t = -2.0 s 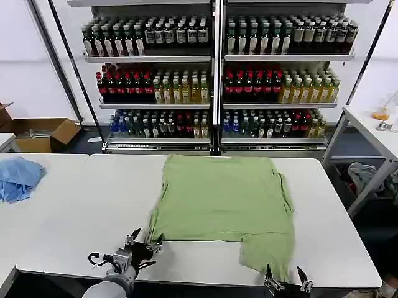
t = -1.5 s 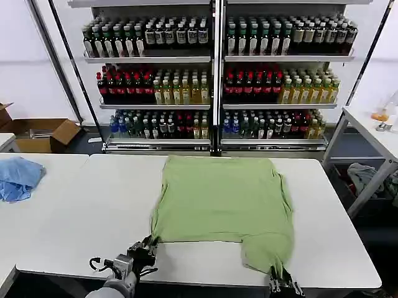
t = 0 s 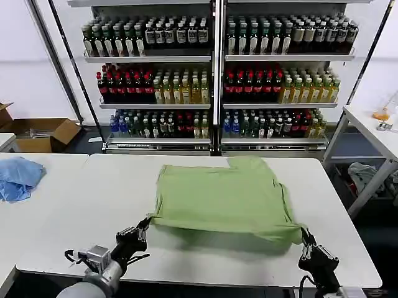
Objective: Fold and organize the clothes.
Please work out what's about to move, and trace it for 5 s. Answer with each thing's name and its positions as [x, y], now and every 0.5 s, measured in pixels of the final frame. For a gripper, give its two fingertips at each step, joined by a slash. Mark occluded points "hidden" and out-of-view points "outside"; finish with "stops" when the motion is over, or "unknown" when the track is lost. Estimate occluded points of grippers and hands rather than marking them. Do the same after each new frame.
light green polo shirt: [225, 200] [225, 198] [225, 196] [225, 196] [225, 196] [225, 196] [226, 198] [227, 212] [226, 224] stops
robot's left gripper: [152, 216]/[153, 217] [156, 206]/[157, 206] [150, 201]/[170, 206] [143, 204]/[163, 208] [155, 213]/[156, 213] [157, 215]/[158, 215] [158, 219]/[159, 219] [155, 235]/[156, 235] [138, 244]/[160, 249] [136, 225]/[158, 229] [148, 196]/[168, 200]
robot's right gripper: [299, 218]/[299, 218] [291, 199]/[291, 199] [272, 202]/[294, 197] [278, 211]/[301, 209] [289, 225]/[289, 225] [282, 226]/[282, 226] [287, 227]/[287, 227] [293, 247]/[293, 247] [289, 251]/[315, 249] [283, 215]/[307, 214] [263, 187]/[283, 187]

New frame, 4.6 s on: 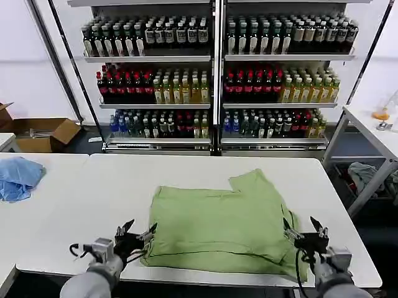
light green polo shirt: [226, 227] [226, 227] [225, 226] [222, 225] [221, 225] [219, 225] [218, 224] [219, 230] [219, 237] stops
robot's left gripper: [137, 218]/[159, 221] [151, 193]/[170, 196] [159, 182]/[176, 186] [166, 187]/[167, 187] [167, 190]/[168, 190] [165, 187]/[166, 187] [159, 181]/[160, 181] [157, 190]/[158, 191] [149, 211]/[168, 215] [144, 213]/[164, 218] [137, 222]/[159, 223]
robot's right gripper: [279, 209]/[302, 209] [260, 184]/[280, 184] [252, 174]/[270, 174] [258, 176]/[258, 176] [253, 177]/[253, 177] [255, 171]/[255, 171] [263, 167]/[263, 167] [276, 182]/[276, 182] [269, 205]/[290, 205] [269, 213]/[291, 212] [273, 220]/[296, 220]

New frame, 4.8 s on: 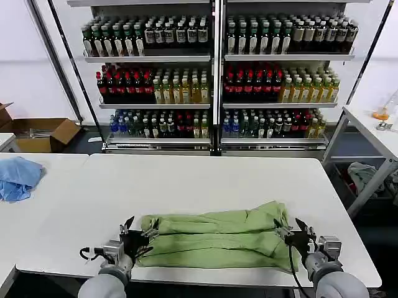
light green polo shirt: [220, 238] [220, 238] [218, 238] [212, 237] [201, 235] [179, 232] [180, 231] [192, 232] stops
robot's left gripper: [138, 215]/[160, 218] [136, 230]/[159, 229] [147, 234]/[149, 233] [146, 233]/[147, 233] [125, 222]/[126, 222] [95, 199]/[96, 199] [149, 192]/[150, 192] [192, 203]/[208, 197] [202, 210]/[220, 206] [155, 212]/[174, 208] [152, 223]/[171, 219]
robot's right gripper: [272, 218]/[295, 218] [275, 222]/[298, 222] [277, 222]/[300, 222] [277, 221]/[300, 220] [278, 219]/[301, 218] [277, 219]/[300, 219] [278, 218]/[301, 217] stops

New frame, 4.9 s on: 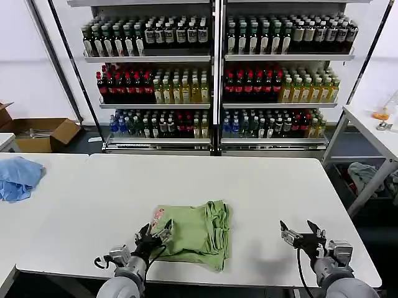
light green polo shirt: [192, 234] [194, 233] [196, 233] [198, 232] [178, 226] [158, 220] [160, 216] [197, 215] [211, 215] stops
robot's left gripper: [153, 222]/[171, 218] [166, 225]/[166, 225] [167, 218]/[167, 218] [168, 215]/[168, 215] [117, 190]/[117, 190] [121, 176]/[121, 176] [202, 197]/[202, 197] [241, 198]/[262, 203] [220, 190]/[241, 194] [162, 198]/[183, 197] [147, 206]/[169, 204]
robot's right gripper: [280, 218]/[303, 218] [281, 218]/[305, 218] [282, 218]/[306, 218] [283, 218]/[307, 217] [283, 213]/[307, 213] [279, 212]/[302, 211] [283, 211]/[306, 211] [285, 209]/[308, 209] [270, 204]/[292, 206] [238, 205]/[256, 208] [242, 209]/[242, 209]

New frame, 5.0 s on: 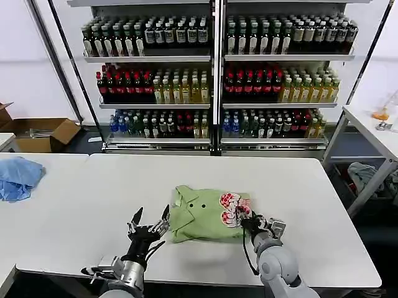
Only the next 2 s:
light green polo shirt: [211, 215] [223, 209] [228, 208] stops
robot's left gripper: [147, 206]/[169, 204] [143, 209]/[165, 206] [146, 210]/[168, 208] [149, 206]/[173, 206] [153, 207]/[177, 209]
robot's right gripper: [242, 209]/[242, 209] [252, 200]/[253, 200] [256, 191]/[276, 190] [277, 198]/[301, 197] [282, 213]/[309, 213]

